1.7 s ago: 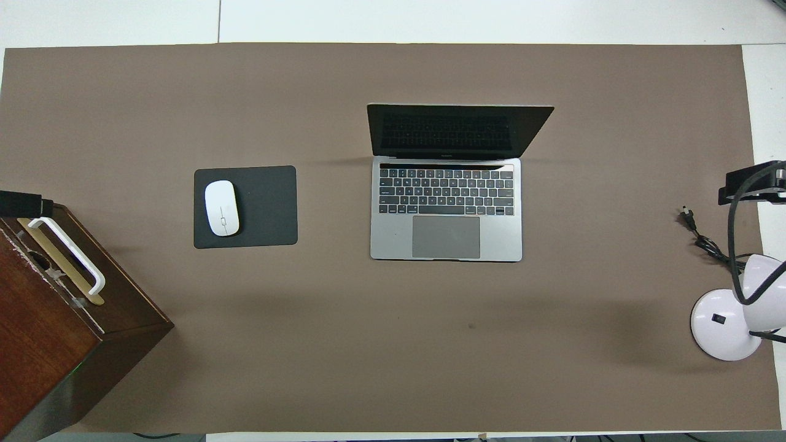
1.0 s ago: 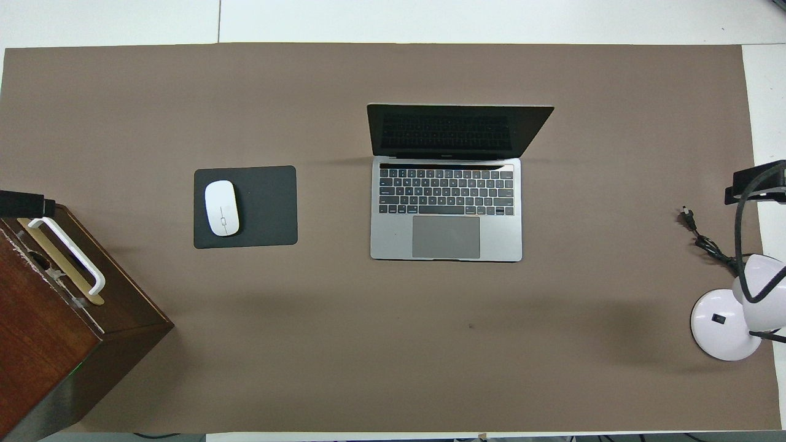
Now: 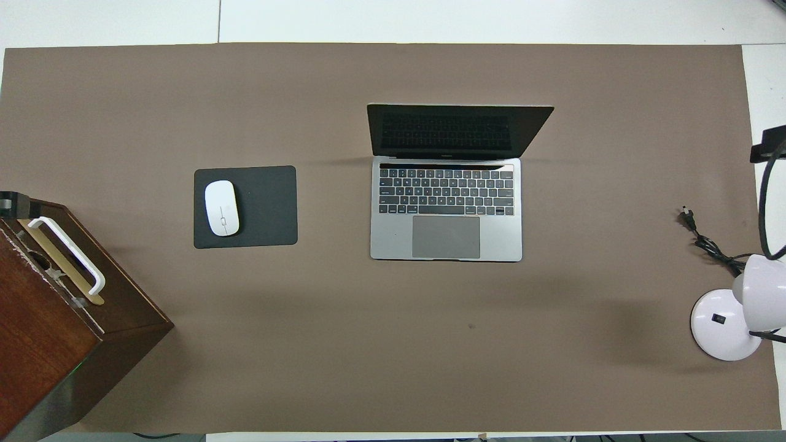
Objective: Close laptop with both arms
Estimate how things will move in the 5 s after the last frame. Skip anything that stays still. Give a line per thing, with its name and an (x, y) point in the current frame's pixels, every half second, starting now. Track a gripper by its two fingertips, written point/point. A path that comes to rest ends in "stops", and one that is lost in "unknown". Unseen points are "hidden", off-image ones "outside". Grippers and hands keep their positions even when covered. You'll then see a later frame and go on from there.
robot's left gripper: (35, 208)/(10, 208) (25, 187)/(24, 187) (125, 171)/(125, 171) (230, 195)/(229, 195) (311, 212)/(311, 212) (354, 218)/(354, 217) (380, 230)/(379, 229) (384, 235)/(383, 235) stops
robot's right gripper: outside/(758, 157) outside/(742, 92) (709, 15)/(703, 15) outside outside outside (469, 18)/(469, 18) (459, 53)/(459, 53) (468, 80)/(468, 80) (488, 92)/(488, 92) (490, 103)/(490, 103)

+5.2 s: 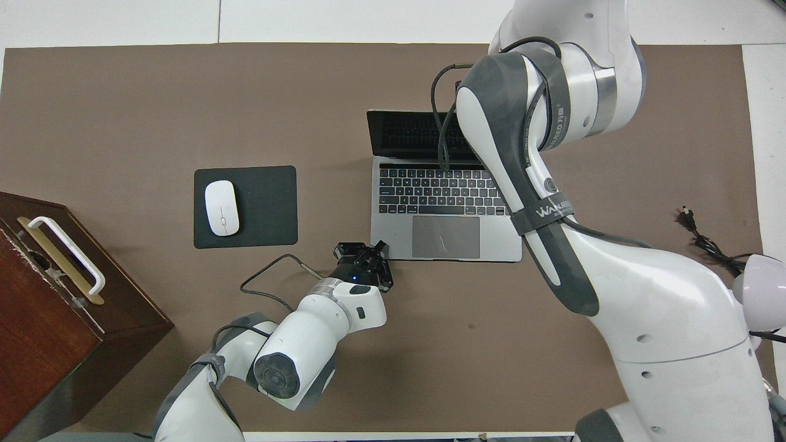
silver laptop: (452, 185) (451, 194) (449, 204) stops
robot's right gripper: (482, 111)/(482, 111) (482, 133)/(482, 133) (494, 151)/(493, 151) (484, 157)/(483, 157) (474, 171)/(474, 171) (467, 185)/(467, 185) (464, 194)/(463, 194) (459, 202)/(458, 202) (456, 205)/(456, 205) (463, 208)/(462, 208) (486, 190)/(486, 190)

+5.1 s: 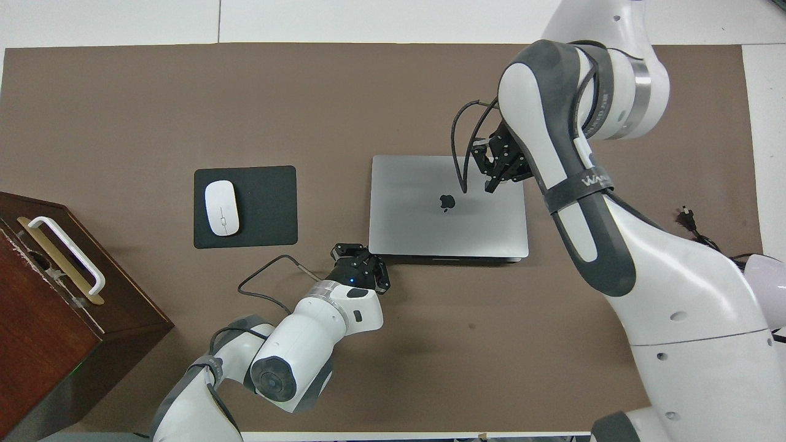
robot's left gripper: (378, 242)/(378, 242) (362, 248)/(362, 248) (320, 260)/(320, 260) (256, 252)/(255, 252) (177, 229)/(161, 224) (120, 219)/(57, 208) (60, 188)/outside (50, 188)/outside (27, 184)/outside stops
robot's right gripper: (499, 181)/(498, 181) (550, 143)/(550, 142) (645, 98)/(645, 98) (781, 73)/(778, 73) outside/(779, 101) (776, 152)/(705, 152) outside outside/(730, 176) outside/(723, 169) outside/(720, 168) outside/(716, 167)

